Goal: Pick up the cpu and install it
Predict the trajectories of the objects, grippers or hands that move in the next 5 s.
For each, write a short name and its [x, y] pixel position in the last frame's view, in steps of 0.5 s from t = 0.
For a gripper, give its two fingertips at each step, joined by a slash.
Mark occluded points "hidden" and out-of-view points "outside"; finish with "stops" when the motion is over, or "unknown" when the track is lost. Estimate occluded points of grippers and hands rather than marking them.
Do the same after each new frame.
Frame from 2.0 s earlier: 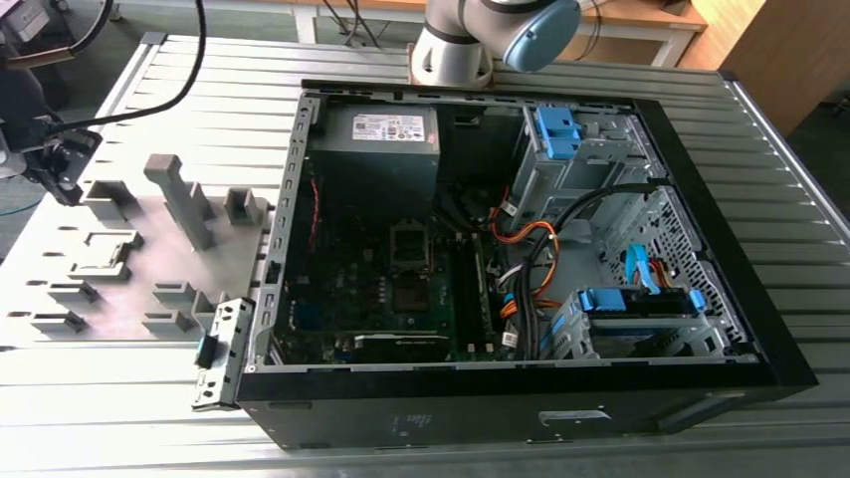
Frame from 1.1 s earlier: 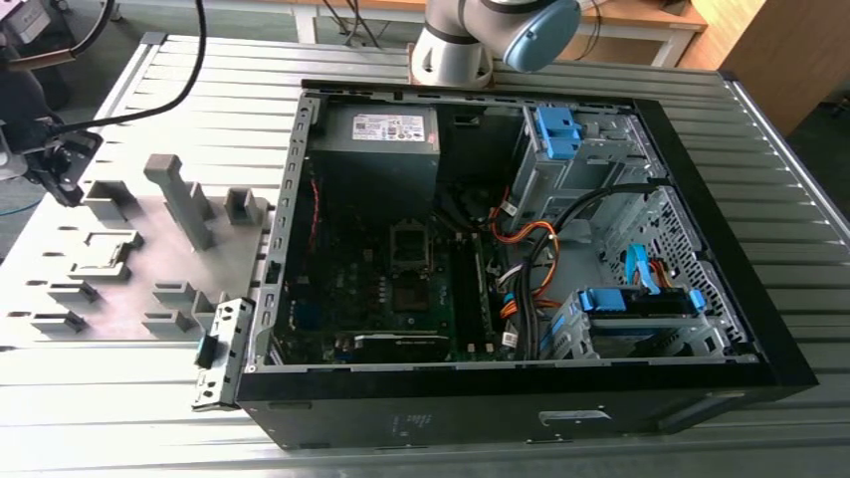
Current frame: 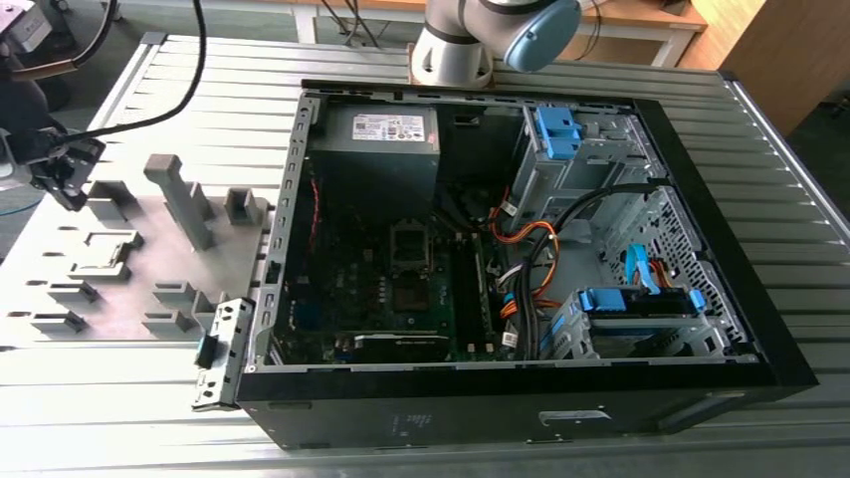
gripper: [83, 217]/[83, 216] [85, 222]/[84, 222] [87, 227]/[87, 227] [90, 231]/[89, 231] [92, 236]/[92, 236] [95, 244]/[94, 244] [97, 248]/[96, 248] [98, 250]/[98, 250] [100, 252]/[99, 252] stops

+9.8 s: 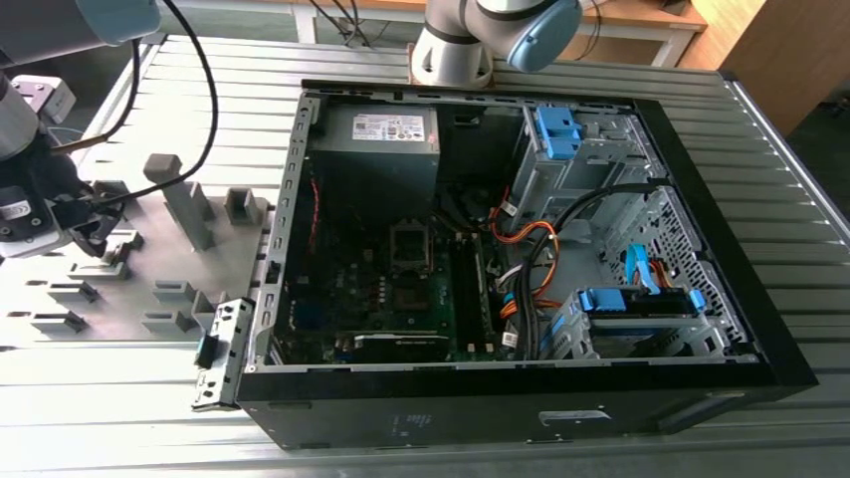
gripper: [105, 261]/[105, 261] [106, 260]/[105, 260] [105, 261]/[105, 261] [105, 261]/[105, 261] [105, 261]/[105, 261] [105, 261]/[105, 261] [109, 261]/[102, 261] [119, 261]/[91, 261] [124, 261]/[85, 260] stops

